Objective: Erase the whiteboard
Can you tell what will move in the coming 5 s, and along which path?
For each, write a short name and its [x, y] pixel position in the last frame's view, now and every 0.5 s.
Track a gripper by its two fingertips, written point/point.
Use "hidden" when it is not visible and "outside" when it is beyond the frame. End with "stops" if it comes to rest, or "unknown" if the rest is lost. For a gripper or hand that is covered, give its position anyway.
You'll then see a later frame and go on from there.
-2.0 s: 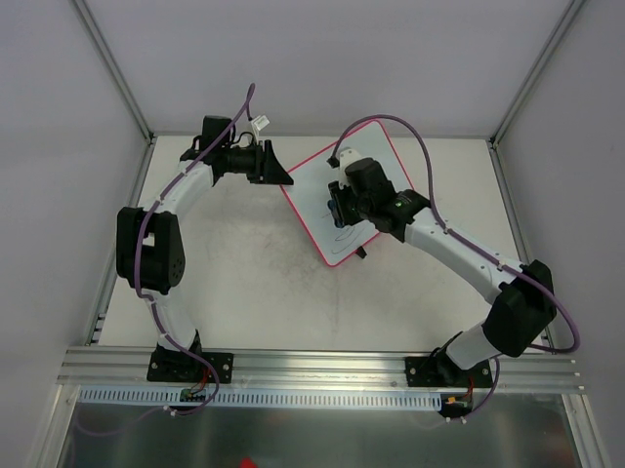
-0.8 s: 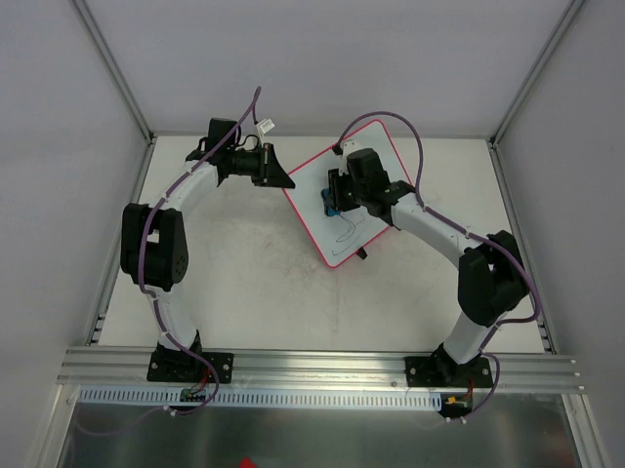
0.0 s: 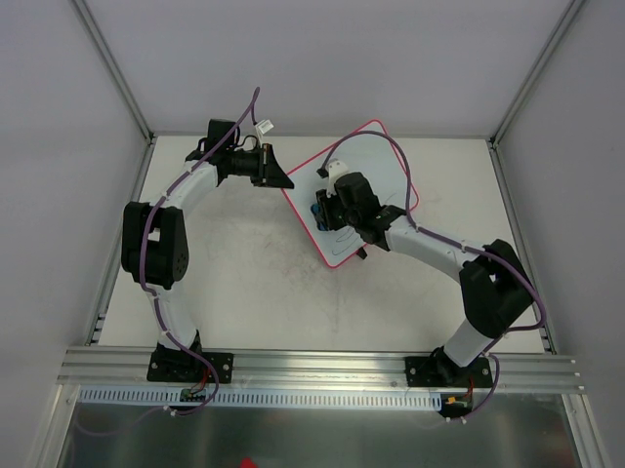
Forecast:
blue eraser: [319, 217] [347, 208] [372, 208] [360, 215] [334, 227] [341, 232] [364, 221] [393, 197] [403, 187] [395, 199] [377, 215]
robot's right gripper: [318, 217]/[324, 214] [342, 204]/[349, 204] [376, 205]/[382, 208] [362, 211]/[368, 212] [329, 226]/[336, 226] [333, 235]/[340, 236] [362, 220]/[367, 223] [396, 192]/[400, 196] [405, 180]/[409, 185] [395, 195]/[399, 200] [374, 215]/[380, 218]

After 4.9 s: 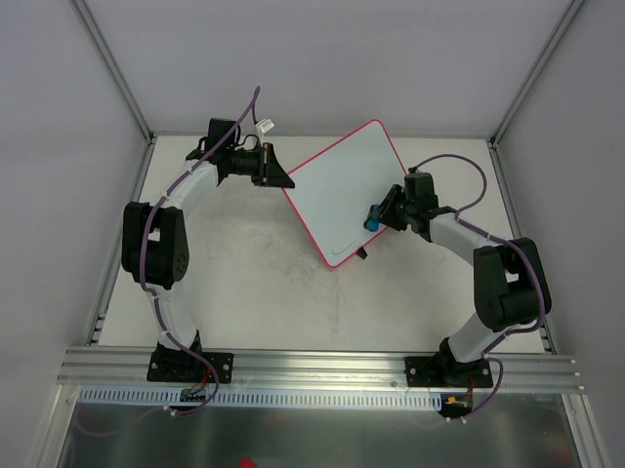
blue eraser: [373, 218] [390, 202] [404, 195] [388, 208] [365, 225] [342, 242] [322, 251] [335, 244] [389, 283] [383, 280] [375, 278]
robot's right gripper: [373, 215]/[378, 218] [389, 198]/[394, 202] [406, 189]/[410, 194] [385, 207]/[390, 211] [357, 224]/[363, 227] [337, 241]/[343, 243] [312, 252]/[318, 252] [337, 244]/[344, 241] [386, 282]/[394, 281] [378, 277]/[385, 276] [365, 272]/[387, 269]

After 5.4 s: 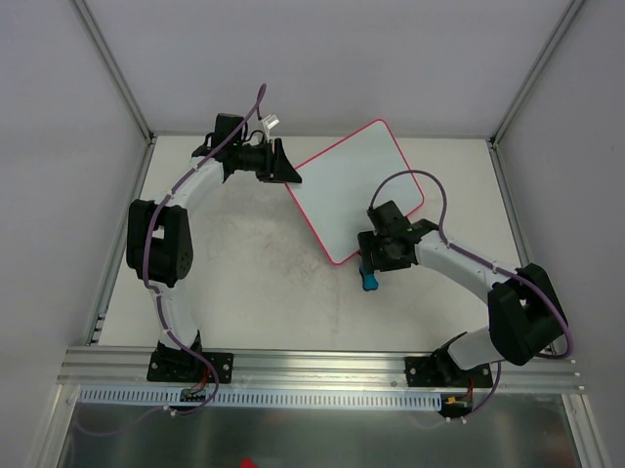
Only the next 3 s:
robot's left gripper: [297, 180]/[302, 179] [287, 177]/[299, 174] [262, 185]/[282, 182] [231, 206]/[256, 206] [228, 239]/[253, 239] [228, 251]/[253, 255] [228, 252]/[253, 256]
robot's right gripper: [366, 271]/[388, 268] [365, 267]/[392, 262] [360, 244]/[392, 237] [374, 224]/[408, 224] [386, 246]/[419, 246] [385, 257]/[418, 257] [384, 255]/[417, 255]

